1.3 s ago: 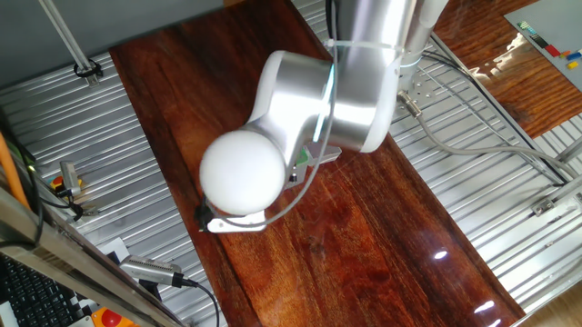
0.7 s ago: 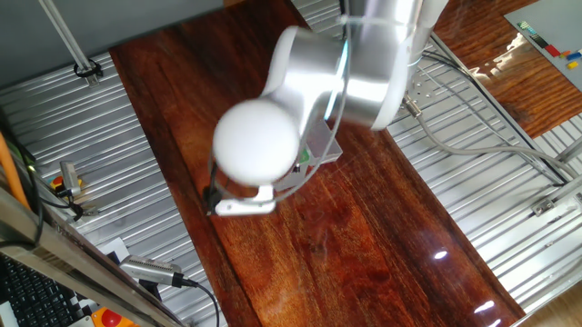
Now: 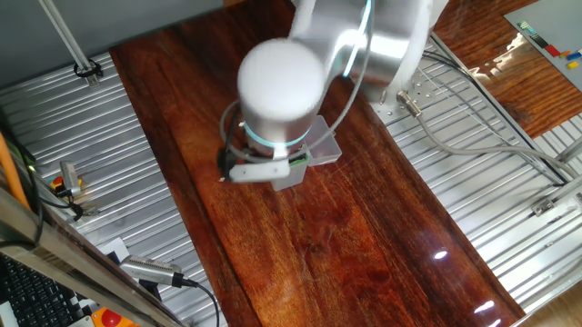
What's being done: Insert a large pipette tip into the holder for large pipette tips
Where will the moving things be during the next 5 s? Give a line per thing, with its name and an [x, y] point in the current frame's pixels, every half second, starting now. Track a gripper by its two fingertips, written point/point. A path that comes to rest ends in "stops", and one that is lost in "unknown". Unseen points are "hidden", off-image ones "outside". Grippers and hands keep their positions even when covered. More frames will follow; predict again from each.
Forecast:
large clear pipette tip: hidden hidden [276, 156] [275, 157] [274, 158] [273, 157] [272, 151] [270, 147] stops
gripper: [275, 161]/[271, 161] [276, 156]/[271, 156] [277, 153]/[273, 154] [277, 155]/[272, 155] [276, 156]/[271, 157] [276, 157]/[271, 157] [274, 150]/[270, 151] [270, 148]/[266, 149] stops

